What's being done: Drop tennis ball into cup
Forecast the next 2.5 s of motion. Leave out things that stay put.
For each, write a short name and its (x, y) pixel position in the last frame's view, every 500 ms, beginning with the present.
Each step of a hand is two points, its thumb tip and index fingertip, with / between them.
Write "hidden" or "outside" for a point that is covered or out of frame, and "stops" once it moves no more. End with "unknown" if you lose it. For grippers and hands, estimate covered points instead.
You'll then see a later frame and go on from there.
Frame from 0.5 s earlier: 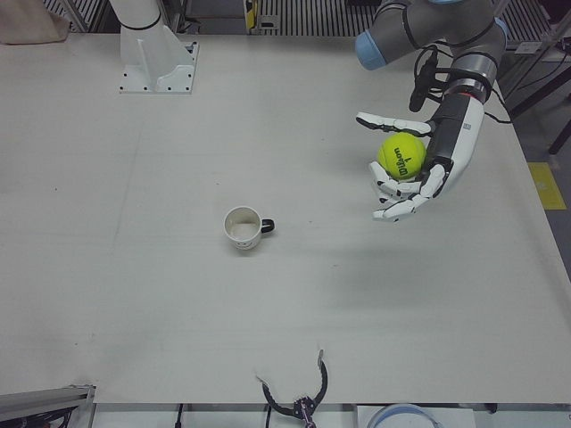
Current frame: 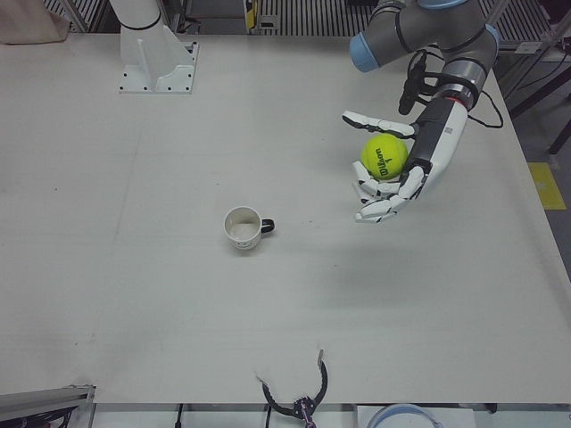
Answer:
yellow tennis ball: (385, 157) (308, 172) (248, 186) (240, 193) (235, 203) (238, 218)
five-fingered robot hand: (343, 116)/(356, 218) (279, 133)/(272, 219) (229, 149)/(208, 223) (219, 162)/(203, 238) (212, 172)/(200, 249) (216, 173)/(203, 250)

